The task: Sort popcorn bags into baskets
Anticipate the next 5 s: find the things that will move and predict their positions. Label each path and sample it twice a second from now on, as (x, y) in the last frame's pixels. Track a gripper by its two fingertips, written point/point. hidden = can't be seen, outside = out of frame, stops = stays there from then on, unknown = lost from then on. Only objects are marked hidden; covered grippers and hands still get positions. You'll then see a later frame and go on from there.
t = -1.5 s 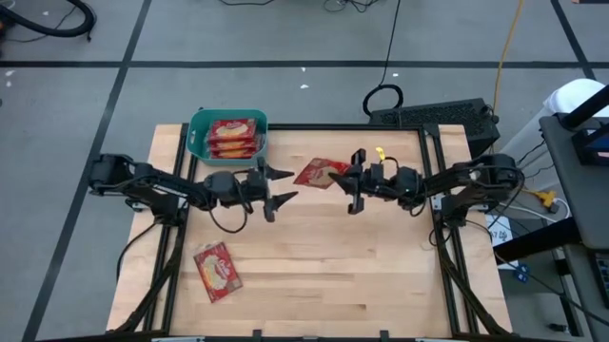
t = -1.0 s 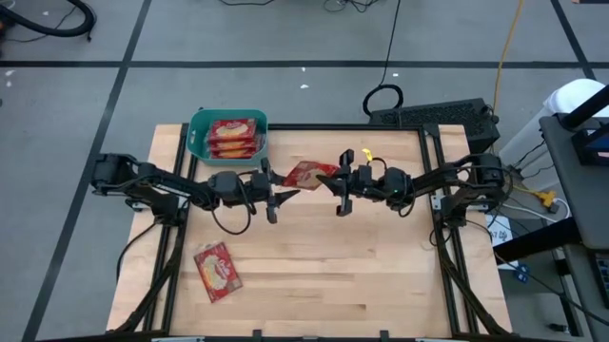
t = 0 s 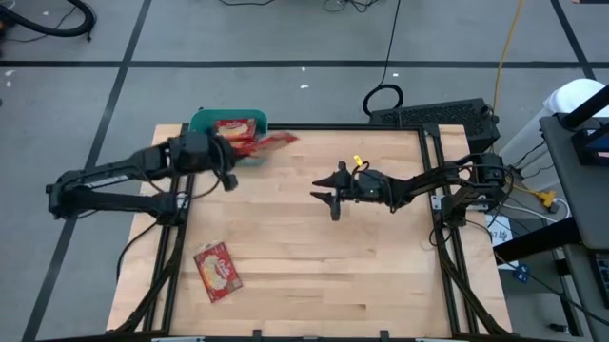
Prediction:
red popcorn bag: (266, 144) (261, 157) (256, 170) (254, 184) (251, 189) (253, 183) (267, 183) (281, 183) (283, 176) (276, 162) (271, 156)
robot's left gripper: (249, 152)/(250, 154) (217, 128)/(218, 130) (219, 151)/(220, 153) (233, 182)/(233, 184) (228, 184)/(228, 186) (232, 181)/(232, 183) (238, 185)/(238, 187) (226, 167)/(230, 179) (250, 179)/(254, 188) (252, 176)/(255, 186) (259, 176)/(262, 191)
robot's right gripper: (310, 192)/(312, 183) (312, 200)/(313, 191) (305, 187)/(308, 177) (281, 181)/(285, 165) (275, 194)/(276, 182) (274, 190)/(276, 173) (272, 188)/(273, 183) (281, 183)/(281, 182) (285, 168)/(285, 168) (289, 154)/(289, 154) (285, 160)/(285, 159)

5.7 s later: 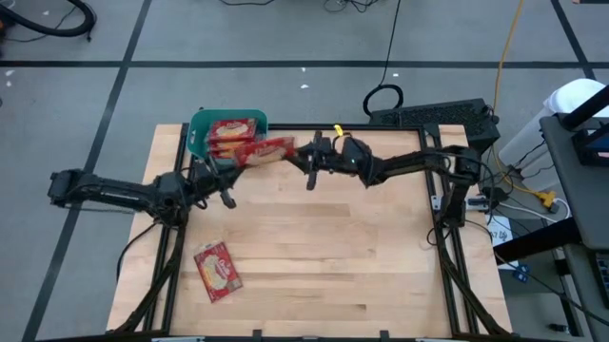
red popcorn bag: (265, 152) (265, 171) (265, 173) (269, 154) (272, 135) (267, 143) (263, 148) (255, 135) (240, 114) (230, 112) (226, 119)
robot's left gripper: (246, 164)/(247, 165) (244, 177)/(245, 178) (245, 179)/(245, 180) (240, 174)/(246, 185) (246, 170)/(250, 181) (245, 160)/(249, 174) (256, 154)/(259, 163) (250, 144)/(250, 145) (230, 122)/(230, 123) (217, 116)/(218, 117) (214, 123)/(216, 123)
robot's right gripper: (285, 156)/(286, 152) (288, 163)/(290, 150) (286, 169)/(286, 168) (289, 154)/(289, 154) (293, 128)/(293, 128) (291, 135)/(291, 135) (285, 136)/(285, 136) (283, 130)/(283, 129) (293, 127)/(296, 121) (295, 139)/(297, 133) (296, 150)/(296, 144)

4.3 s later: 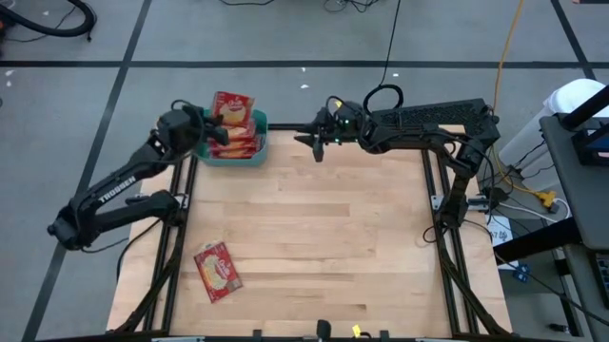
red popcorn bag: (232, 109) (227, 116) (223, 123) (224, 132) (223, 129) (224, 131) (225, 132) (225, 132) stops
red popcorn bag: (232, 130) (232, 130) (232, 130) (232, 132) (232, 135) (232, 136) (233, 137) (233, 138) stops
robot's left gripper: (221, 116)/(222, 117) (216, 123)/(217, 123) (211, 124)/(217, 124) (208, 126)/(218, 128) (220, 143)/(226, 146) (228, 127)/(238, 136) (230, 119)/(239, 130) (238, 128)/(243, 136) (240, 135)/(241, 136) (239, 141)/(239, 141) (234, 150)/(239, 156)
robot's right gripper: (295, 136)/(296, 130) (295, 144)/(296, 138) (295, 158)/(294, 152) (294, 161)/(293, 155) stops

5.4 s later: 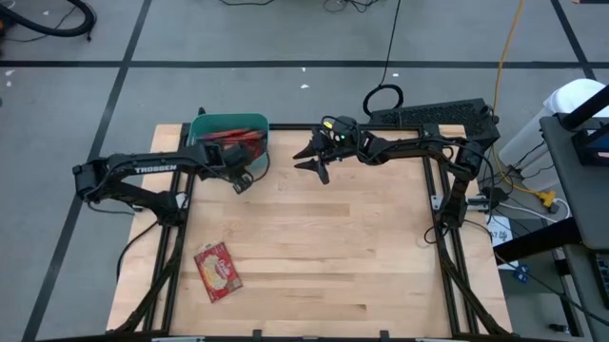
robot's left gripper: (237, 162)/(241, 168) (239, 162)/(240, 162) (235, 136)/(236, 138) (224, 130)/(226, 132) (229, 146)/(231, 148) (233, 147)/(235, 149) (233, 163)/(235, 164) (240, 154)/(242, 155) (242, 148)/(244, 149) (240, 151)/(242, 153) (224, 127)/(227, 128)

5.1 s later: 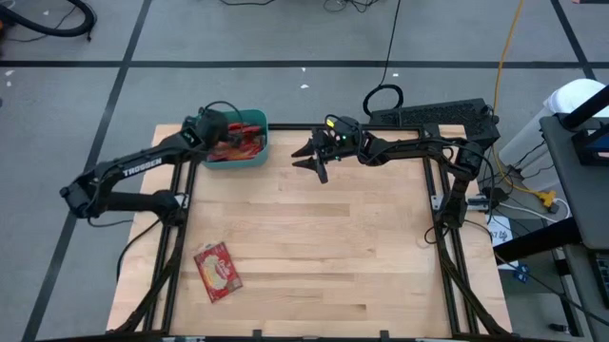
red popcorn bag: (218, 272) (218, 272) (218, 272) (218, 272) (218, 272) (218, 272) (219, 271) (242, 246) (257, 196) (261, 168) (268, 158)
robot's left gripper: (220, 124)/(223, 125) (227, 138)/(229, 139) (229, 143)/(231, 144) (232, 151)/(234, 153) (240, 228)/(241, 232) (220, 233)/(226, 250) (219, 242)/(224, 253) (244, 227)/(244, 228) (260, 183)/(261, 183) (257, 153)/(257, 153) (264, 144)/(264, 144)
robot's right gripper: (292, 163)/(292, 156) (292, 163)/(292, 156) (292, 164)/(291, 157) (291, 176)/(290, 169) (289, 208)/(287, 200) (298, 229)/(296, 222) (300, 234)/(298, 227) (297, 230)/(296, 222) (291, 209)/(292, 199) (293, 181)/(297, 168) (291, 176)/(296, 162)

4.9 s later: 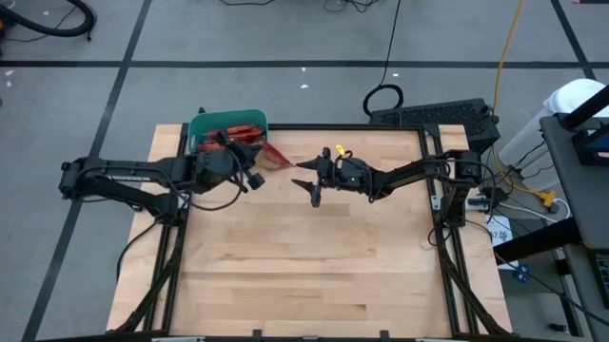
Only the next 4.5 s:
red popcorn bag: (268, 158) (268, 161) (272, 157) (280, 153) (294, 152) (297, 156) (297, 153) (282, 134) (263, 113) (248, 95)
robot's left gripper: (262, 145)/(262, 145) (265, 144)/(266, 144) (261, 144)/(263, 146) (246, 153)/(253, 168) (265, 153)/(264, 166) (273, 153)/(271, 160) (276, 155)/(272, 164) (289, 157)/(284, 161) (280, 145)/(279, 146) (230, 98)/(230, 99)
robot's right gripper: (292, 179)/(296, 166) (277, 176)/(279, 165) (279, 161)/(279, 160) (295, 151)/(295, 151) (305, 157)/(305, 157) (308, 159)/(307, 158) (309, 157)/(309, 156) (309, 159)/(309, 158) (308, 149)/(307, 146) (316, 132)/(317, 125)

